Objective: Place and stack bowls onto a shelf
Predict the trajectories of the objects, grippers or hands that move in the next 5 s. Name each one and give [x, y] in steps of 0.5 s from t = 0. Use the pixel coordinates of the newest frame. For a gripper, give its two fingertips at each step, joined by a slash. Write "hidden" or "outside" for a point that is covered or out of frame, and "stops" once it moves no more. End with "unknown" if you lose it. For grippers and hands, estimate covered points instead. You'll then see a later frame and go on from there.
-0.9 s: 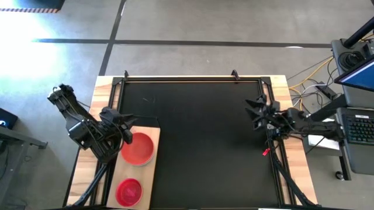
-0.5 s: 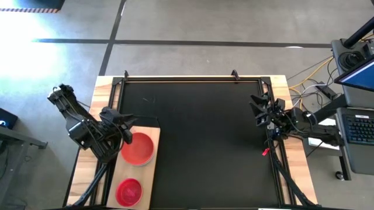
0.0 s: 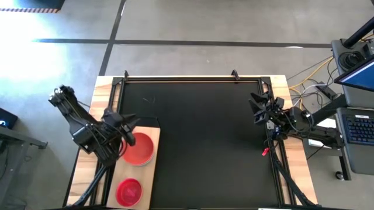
left gripper: [140, 119]/[136, 114] [154, 123]/[150, 118] [153, 119]/[150, 114] [151, 114]/[149, 109] [149, 113]/[147, 108] [146, 113]/[144, 107] [145, 113]/[143, 107] [146, 114]/[144, 108] [147, 114]/[145, 108] [143, 109]/[141, 104] [139, 103]/[136, 99]

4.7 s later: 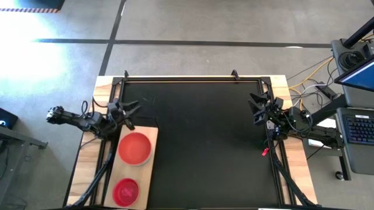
left gripper: [141, 106]/[138, 101] [137, 102]/[134, 98] [133, 98]/[130, 95] [130, 95]/[127, 93] stops

